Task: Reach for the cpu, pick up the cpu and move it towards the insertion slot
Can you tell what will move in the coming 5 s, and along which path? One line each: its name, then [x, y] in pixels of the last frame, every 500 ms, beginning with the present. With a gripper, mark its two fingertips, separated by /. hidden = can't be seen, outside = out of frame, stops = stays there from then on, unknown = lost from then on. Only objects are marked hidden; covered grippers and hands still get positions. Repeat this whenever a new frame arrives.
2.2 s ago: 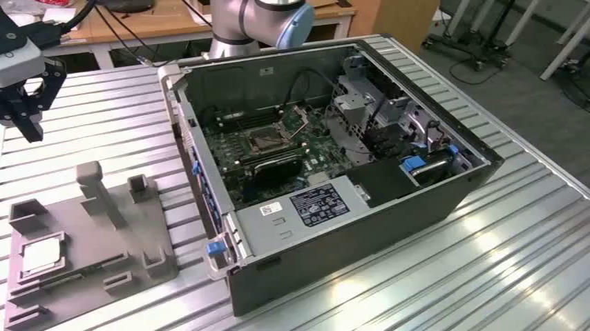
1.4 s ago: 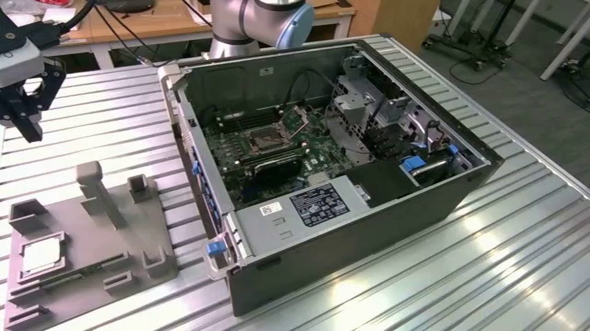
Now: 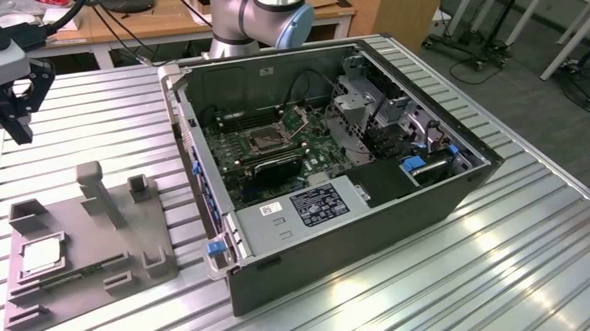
black robot gripper: [28, 142]/[21, 143] [26, 142]/[19, 144] [24, 142]/[17, 144] [21, 143]/[14, 145] [15, 144]/[10, 146] [10, 145]/[5, 147] [4, 146]/[1, 149] outside outside outside outside

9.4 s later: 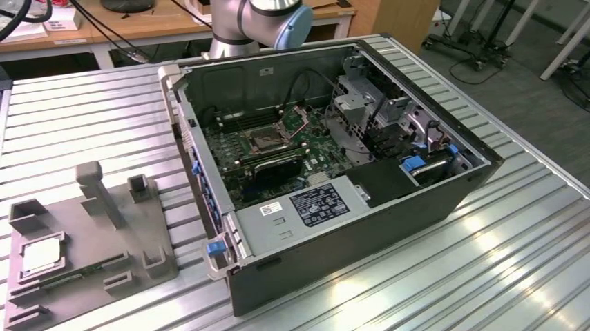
black robot gripper: outside outside outside outside outside [18, 185]/[13, 188] [22, 190]/[17, 193] [26, 195]/[20, 198] [29, 200]/[23, 203] [30, 202]/[25, 205] [32, 205]/[26, 208]

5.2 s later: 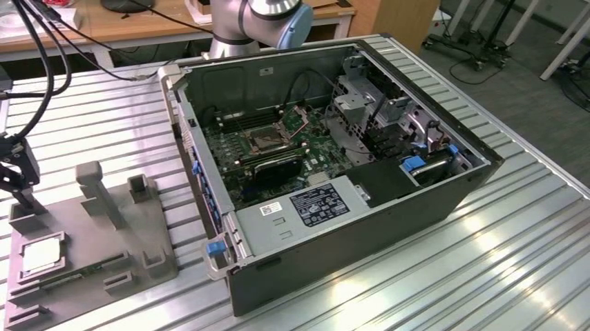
black robot gripper: [32, 206]/[27, 209] [35, 208]/[28, 211] [37, 211]/[30, 214] [38, 212]/[25, 218] [38, 214]/[17, 223] [38, 215]/[8, 228] [39, 216]/[0, 234] [41, 221]/[0, 239] [44, 226]/[0, 244] [46, 229]/[0, 246] [47, 231]/[0, 248]

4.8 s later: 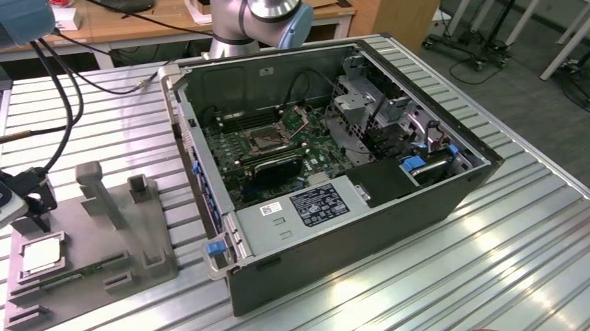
black robot gripper: [47, 231]/[0, 248] [47, 231]/[0, 248] [48, 231]/[0, 249] [50, 233]/[0, 251] [53, 236]/[0, 255] [56, 238]/[0, 258] [57, 240]/[1, 259] [57, 240]/[1, 259] [58, 241]/[2, 260] [59, 242]/[3, 261] [61, 244]/[5, 263]

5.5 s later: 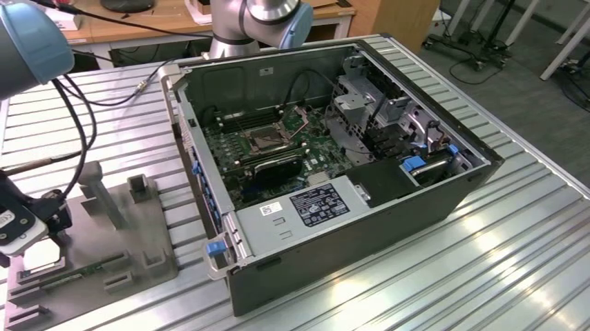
black robot gripper: [63, 246]/[7, 266] [63, 247]/[9, 266] [64, 248]/[10, 267] [65, 249]/[11, 268] [66, 250]/[12, 269] [66, 251]/[13, 269] [66, 251]/[13, 269] [66, 251]/[13, 270] [67, 252]/[14, 270] stops

